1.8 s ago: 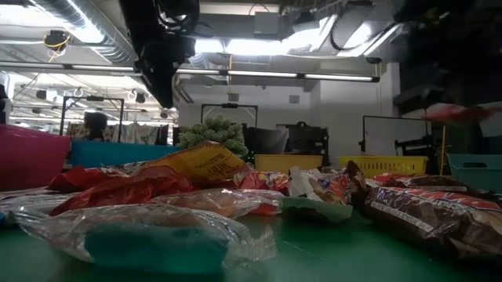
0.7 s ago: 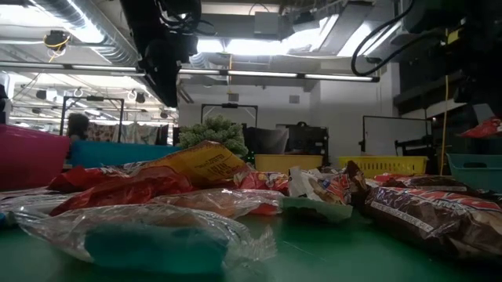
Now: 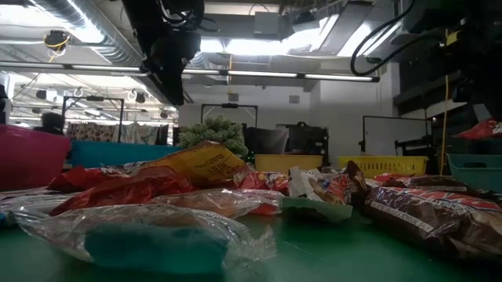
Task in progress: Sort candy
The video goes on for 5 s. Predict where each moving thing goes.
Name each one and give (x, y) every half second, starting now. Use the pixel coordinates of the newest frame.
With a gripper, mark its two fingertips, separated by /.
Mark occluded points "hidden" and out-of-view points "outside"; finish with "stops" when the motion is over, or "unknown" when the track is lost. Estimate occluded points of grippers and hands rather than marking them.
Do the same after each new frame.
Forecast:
robot's left gripper: (178, 104)/(182, 104) (178, 104)/(182, 104) (178, 104)/(182, 104) (178, 104)/(182, 104) (178, 104)/(182, 104) (204, 94)/(208, 90) (222, 88)/(225, 77) (238, 149)/(244, 144) (233, 175)/(238, 175) (229, 187)/(235, 188) (230, 187)/(234, 188)
robot's right gripper: outside outside outside outside outside/(496, 129) (419, 96)/(413, 108) (391, 77)/(385, 91) (389, 85)/(383, 98) (389, 90)/(383, 103) stops

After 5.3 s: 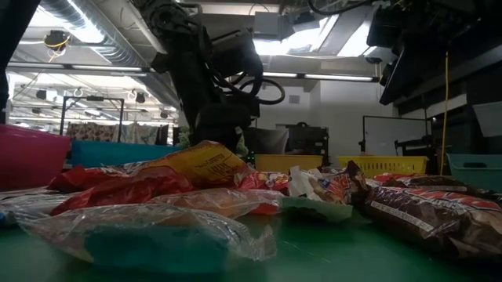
blue and white snack bar: hidden hidden (206, 93) (56, 43) hidden hidden hidden hidden hidden hidden hidden
brown candy bar: (149, 172) (149, 172) (149, 172) (149, 172) (149, 172) (149, 172) (149, 172) (149, 172) (150, 171) (152, 164) (138, 128)
robot's left gripper: (230, 187)/(233, 187) (234, 168)/(237, 167) (185, 95)/(183, 81) outside outside outside (162, 103)/(164, 91) (166, 139)/(153, 134) (158, 179)/(143, 177) (163, 178)/(157, 176) (170, 126)/(166, 120)

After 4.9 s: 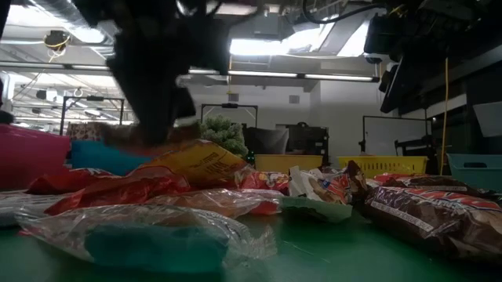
brown candy bar: (149, 138) (95, 89) hidden hidden hidden hidden hidden hidden hidden hidden hidden
robot's left gripper: (162, 144)/(158, 139) (103, 97)/(100, 93) (37, 80)/(36, 80) (33, 78)/(33, 79) (87, 86)/(92, 86) (158, 71)/(164, 63) (165, 68)/(171, 58) stops
robot's right gripper: (390, 99)/(384, 111) (390, 100)/(384, 111) (390, 100)/(384, 111) (390, 100)/(384, 111) (383, 96)/(377, 108) (309, 65)/(307, 74) (298, 130)/(298, 133) (302, 165)/(302, 164) (301, 165)/(303, 165) (300, 180)/(304, 180) (298, 189)/(301, 188)

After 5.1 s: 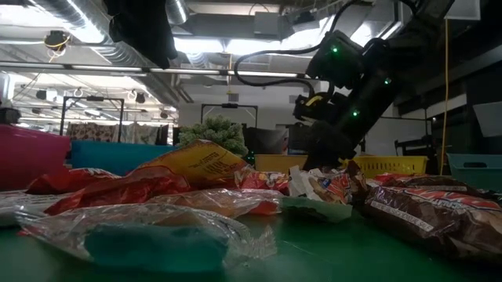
yellow snack bag: (192, 164) (192, 164) (192, 164) (192, 164) (192, 164) (192, 164) (194, 164) (197, 167) (204, 171) (214, 154) (237, 135)
robot's left gripper: (168, 67)/(174, 58) (168, 67)/(174, 58) (173, 64)/(180, 54) (176, 63)/(182, 52) (187, 72)/(191, 64) (211, 116)/(205, 111) (179, 136)/(158, 120) (182, 165)/(162, 169) (183, 171)/(175, 174) (202, 152)/(202, 152) (237, 114)/(237, 114)
robot's right gripper: (298, 189)/(301, 188) (302, 184)/(302, 184) (293, 126)/(294, 126) (301, 130)/(301, 130) (300, 130)/(304, 129) (299, 130)/(304, 129) (301, 133)/(306, 132) (302, 135)/(307, 134) (302, 134)/(307, 134) (296, 131)/(299, 133) (294, 92)/(286, 102)

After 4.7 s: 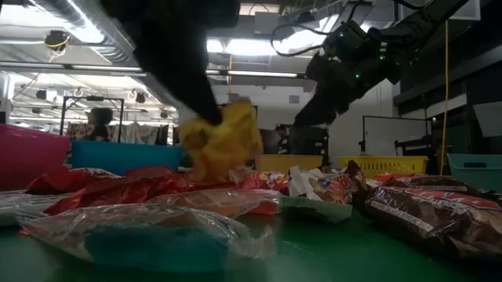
yellow snack bag: (220, 143) (248, 129) (275, 114) (285, 110) (285, 110) (285, 108) (333, 120) (366, 136) (377, 154) stops
robot's left gripper: (218, 121)/(218, 121) (256, 108)/(256, 108) (273, 98)/(273, 98) (285, 91)/(285, 91) (290, 85)/(290, 85) (288, 87)/(293, 82) (285, 89)/(294, 81) (268, 107)/(276, 100) (210, 138)/(212, 132) (167, 146)/(170, 140) (156, 183)/(162, 184)
robot's right gripper: (295, 118)/(294, 125) (291, 71)/(281, 82) (290, 72)/(280, 83) (296, 76)/(285, 87) (291, 91)/(288, 93) (289, 93)/(289, 93) (329, 107)/(329, 107) (368, 132)/(368, 132) stops

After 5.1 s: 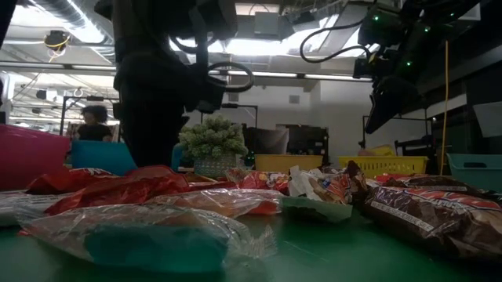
slim red candy bar: hidden hidden (145, 157) (134, 111) hidden hidden hidden hidden hidden hidden hidden
small bright red candy pack: (400, 181) (400, 181) (400, 181) (400, 181) (400, 181) (400, 181) (400, 181) (400, 181) (408, 180) (388, 150) (315, 82)
robot's left gripper: (155, 189)/(159, 192) (155, 192)/(157, 193) (149, 157)/(149, 157) (126, 107)/(127, 107) (131, 112)/(133, 113) (135, 112)/(139, 115) (149, 111)/(154, 113) (153, 110)/(158, 112) (163, 108)/(168, 109) (197, 94)/(200, 91) (237, 51)/(239, 39)
robot's right gripper: (367, 133)/(367, 132) (367, 133)/(367, 132) (367, 133)/(367, 132) (367, 129)/(365, 131) (372, 120)/(366, 126) (398, 111)/(383, 117) (429, 138)/(406, 142) (439, 193)/(415, 188) (440, 201)/(427, 199) (417, 171)/(410, 170) (313, 96)/(311, 94)

